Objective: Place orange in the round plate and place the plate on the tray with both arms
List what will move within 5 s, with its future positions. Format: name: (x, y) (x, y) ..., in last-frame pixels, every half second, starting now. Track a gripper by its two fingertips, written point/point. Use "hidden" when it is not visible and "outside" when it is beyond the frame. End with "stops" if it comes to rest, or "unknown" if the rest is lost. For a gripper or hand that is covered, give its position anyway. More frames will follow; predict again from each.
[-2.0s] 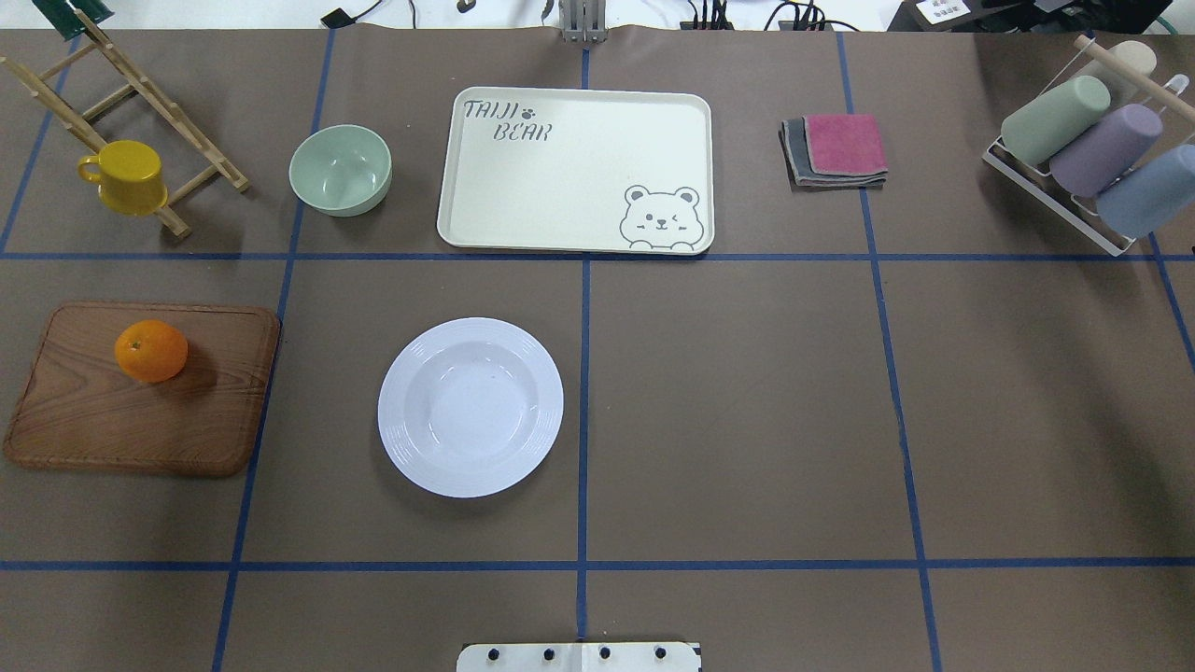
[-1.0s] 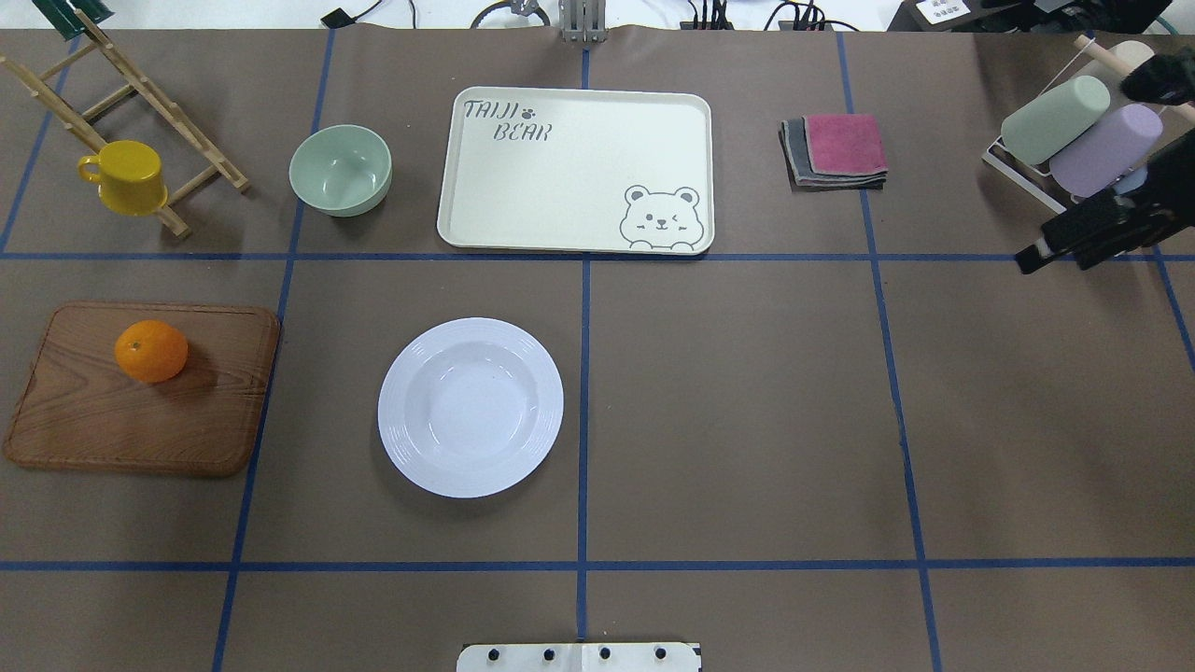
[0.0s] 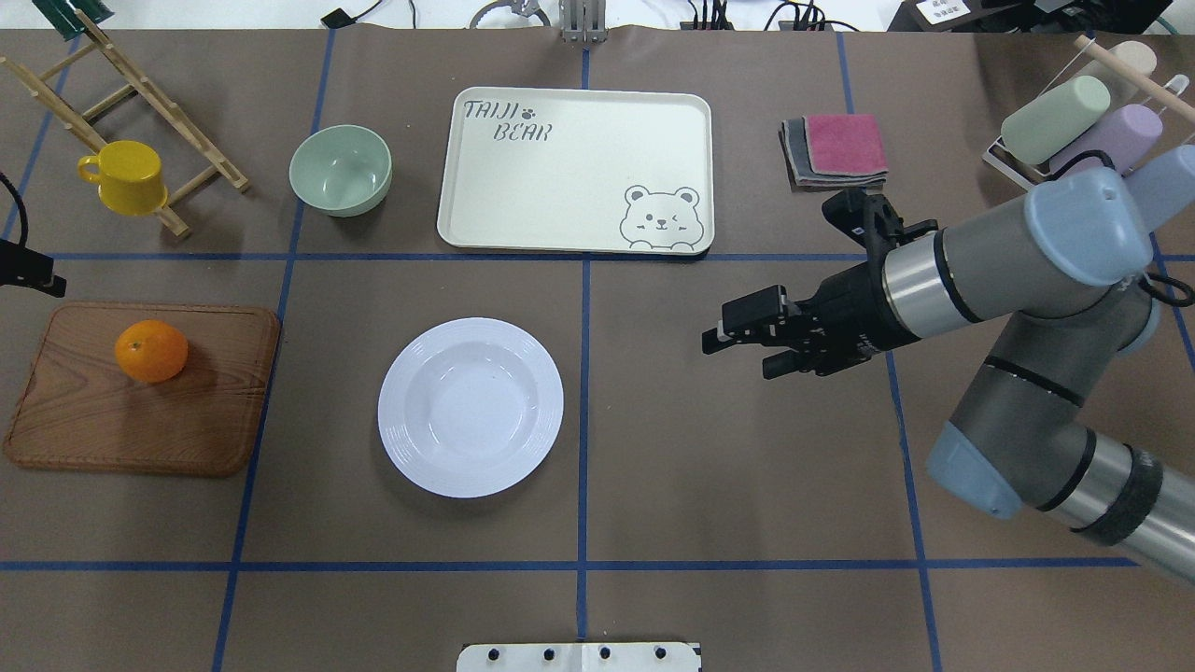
orange: (151, 351) (151, 351) (151, 351) (151, 351) (151, 351) (163, 349) (242, 326) (313, 321) (369, 348) (425, 374) (454, 388)
robot's left gripper: outside/(59, 289) (83, 322)/(156, 313) (111, 343)/(184, 335) (107, 349)/(179, 341) (113, 353)/(184, 346) (133, 350)/(193, 345) (185, 322)/(244, 314) (316, 328)/(376, 315) (390, 369)/(449, 356) (423, 391)/(480, 378) (423, 391)/(487, 376)
robot's right gripper: (701, 345)/(758, 370) (605, 385)/(664, 409) (593, 402)/(654, 423) (586, 413)/(647, 433) (586, 416)/(647, 435) (580, 422)/(640, 440) (563, 422)/(622, 440) (555, 414)/(613, 431) (544, 400)/(602, 418) (549, 378)/(604, 399) (542, 374)/(597, 399)

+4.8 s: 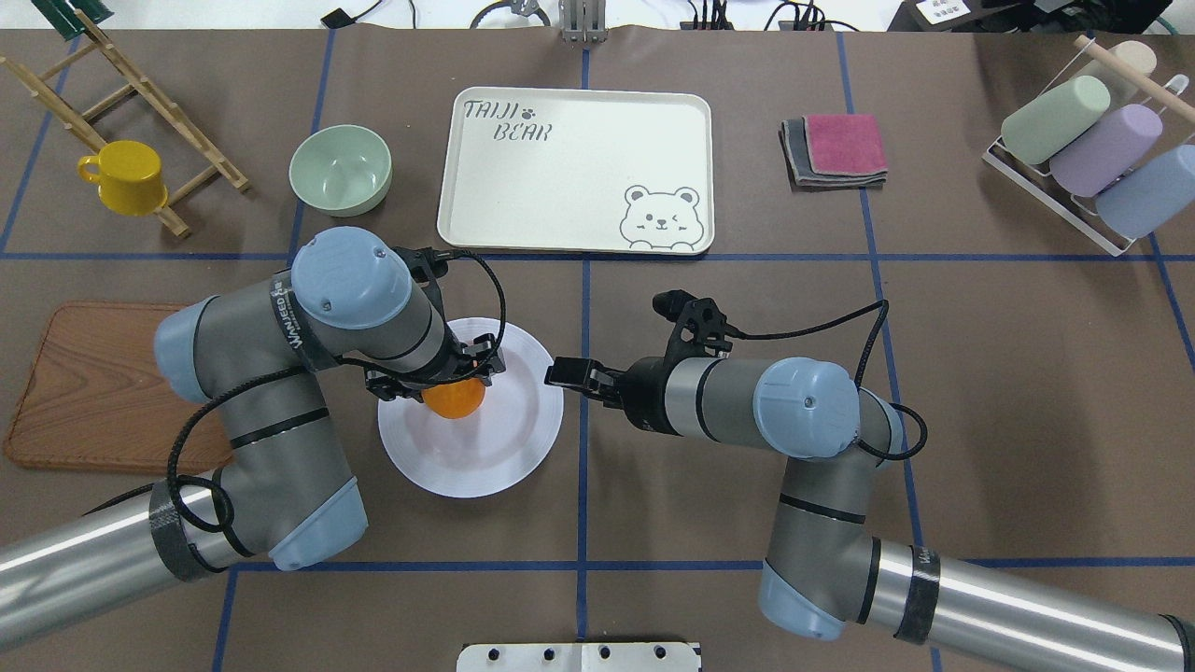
orange: (454, 388) (455, 388) (456, 388) (456, 388) (437, 384) (419, 378) (404, 355) (415, 229) (466, 136) (511, 126) (533, 142)
round white plate: (470, 407) (470, 407) (470, 407) (470, 407) (451, 402) (434, 392) (426, 365) (436, 245) (482, 156) (521, 142) (542, 156)
robot's left gripper: (424, 392)/(483, 378) (415, 380)/(485, 364) (358, 344)/(431, 335) (285, 302)/(360, 298) (248, 276)/(323, 275) (233, 263)/(309, 263) (156, 208)/(232, 215) (68, 175)/(144, 195) (45, 176)/(118, 199) stops
robot's right gripper: (547, 376)/(602, 398) (539, 376)/(594, 400) (518, 385)/(573, 409) (507, 396)/(562, 419) (488, 400)/(536, 419) (491, 397)/(496, 400) (480, 369)/(482, 371) (479, 265)/(480, 268) (536, 182)/(537, 185) (555, 173)/(556, 176) (575, 192)/(576, 195)

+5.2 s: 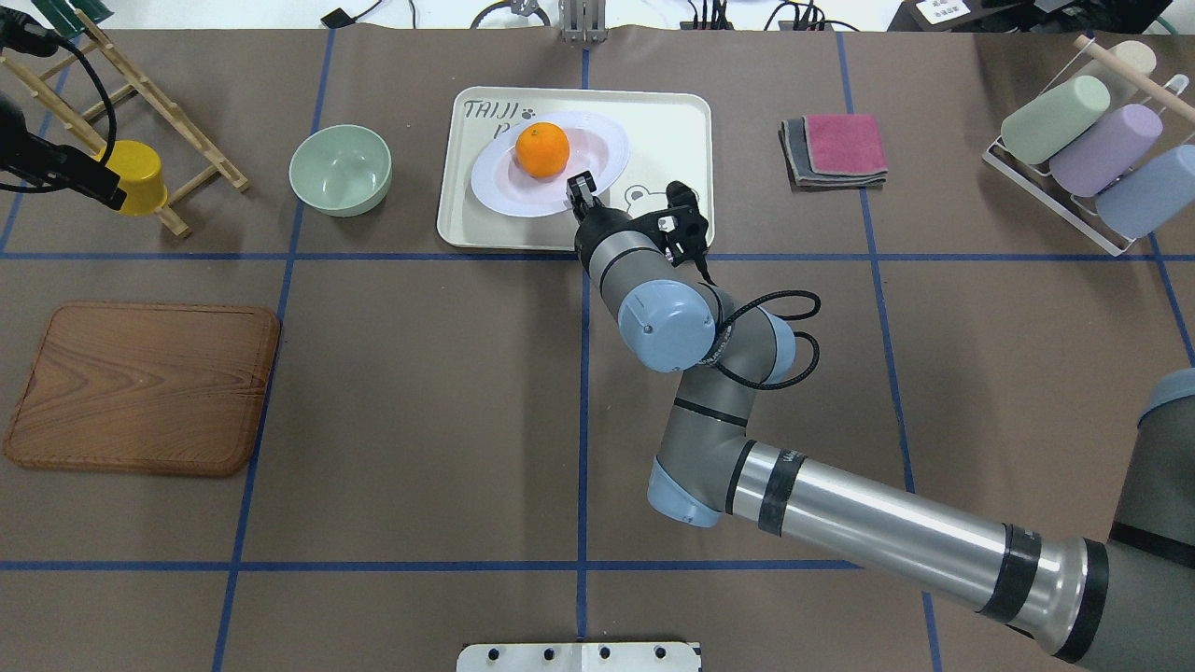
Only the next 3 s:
robot's left gripper: (44, 178)/(116, 201) (43, 176)/(115, 199) (30, 171)/(102, 196) outside outside outside outside
robot's right gripper: (577, 195)/(578, 198) (576, 191)/(598, 221) (636, 193)/(697, 227) (807, 127)/(877, 155) (954, 132)/(1030, 141) (1139, 177)/outside outside

